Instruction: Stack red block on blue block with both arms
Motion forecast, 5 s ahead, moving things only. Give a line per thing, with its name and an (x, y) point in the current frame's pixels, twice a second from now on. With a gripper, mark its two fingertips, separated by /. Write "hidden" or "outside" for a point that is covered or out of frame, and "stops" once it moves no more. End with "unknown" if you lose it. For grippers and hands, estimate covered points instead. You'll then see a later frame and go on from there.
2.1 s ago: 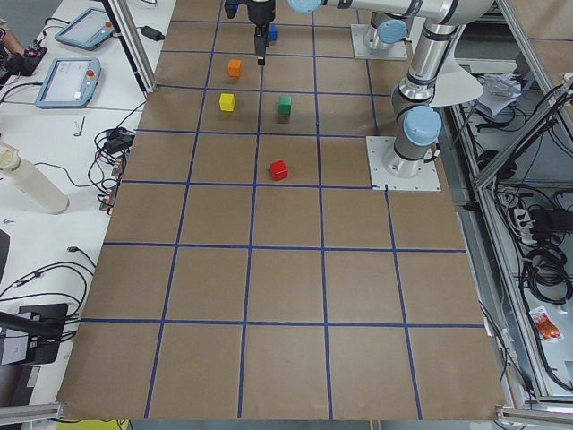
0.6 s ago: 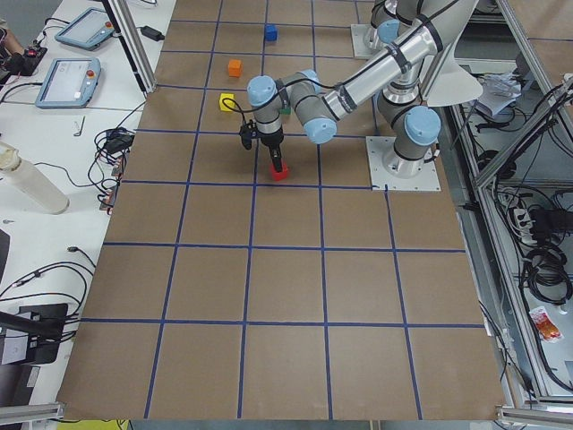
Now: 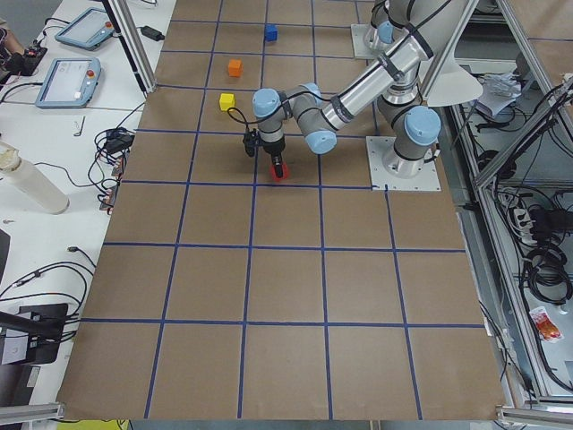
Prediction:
red block: (278, 170) (272, 146) (266, 122) (265, 99) (266, 80) (265, 85) stops
robot's left gripper: (280, 178)/(277, 160) (275, 175)/(275, 164) (265, 136)/(266, 126) (266, 88)/(267, 79) (264, 86)/(265, 77) (262, 90)/(264, 77) (253, 81)/(258, 65) (254, 81)/(261, 64) (267, 71)/(271, 53) stops
robot's right gripper: outside outside outside outside outside outside outside outside (286, 5)/outside (277, 33)/(279, 21) (266, 55)/(270, 42)

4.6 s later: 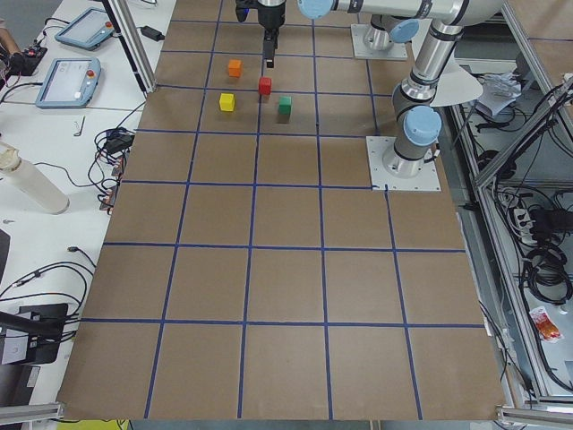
red block: (265, 86) (265, 86) (265, 86) (265, 86) (265, 86) (265, 87) (265, 87) (262, 65) (259, 41) (258, 28) hidden
robot's right gripper: (275, 37)/(278, 25) (265, 57)/(269, 44) (261, 72)/(265, 58) (260, 79)/(263, 66) (260, 86)/(263, 73) (262, 91)/(265, 78) (264, 91)/(266, 83) (263, 82)/(265, 74) (256, 48)/(258, 41) (260, 24)/(261, 17) (267, 19)/(267, 12)

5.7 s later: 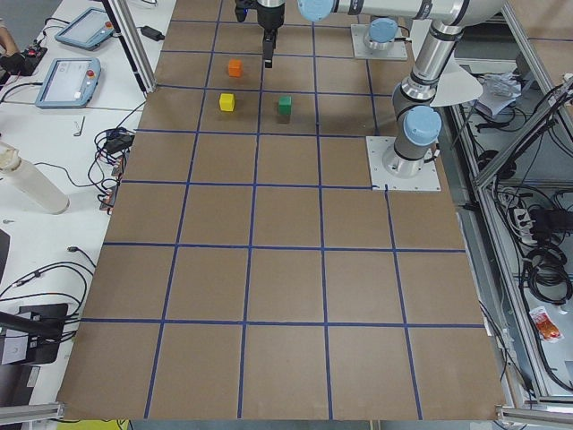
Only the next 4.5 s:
robot's right gripper: (269, 19)/(267, 13) (270, 22)/(269, 16) (270, 22)/(268, 16) (270, 23)/(268, 16) (270, 25)/(269, 18) (270, 25)/(268, 16) (269, 17)/(267, 6) outside outside outside

